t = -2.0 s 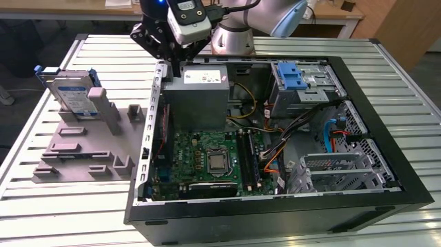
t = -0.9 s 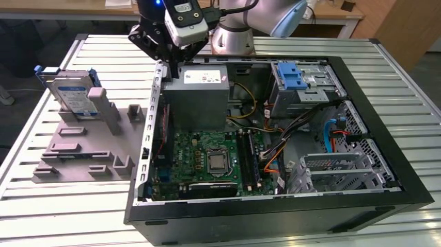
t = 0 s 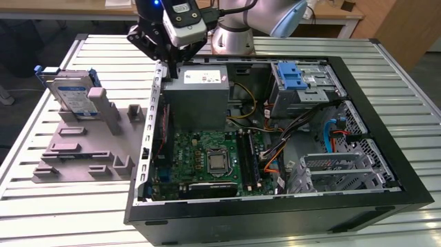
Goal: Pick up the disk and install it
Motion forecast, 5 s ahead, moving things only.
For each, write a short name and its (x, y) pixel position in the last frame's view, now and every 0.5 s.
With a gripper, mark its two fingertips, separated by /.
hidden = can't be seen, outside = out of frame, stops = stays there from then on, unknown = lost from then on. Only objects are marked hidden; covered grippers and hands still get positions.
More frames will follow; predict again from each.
gripper: (177, 76)/(177, 76) (175, 77)/(175, 77) (174, 77)/(174, 77) (173, 77)/(173, 77) (172, 77)/(172, 77) (172, 77)/(172, 77) (171, 77)/(171, 77) (169, 77)/(169, 77) (166, 77)/(165, 77) stops

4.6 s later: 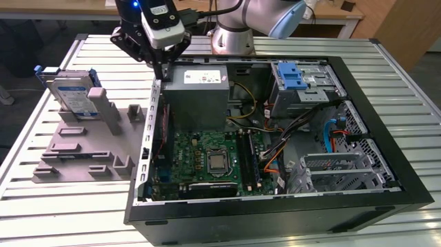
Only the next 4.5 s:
gripper: (163, 78)/(163, 78) (163, 78)/(163, 78) (162, 78)/(162, 78) (160, 78)/(160, 78) (157, 78)/(157, 78) (156, 77)/(156, 77) (153, 76)/(153, 76) (149, 75)/(149, 75) (143, 74)/(142, 74) (134, 71)/(134, 71)

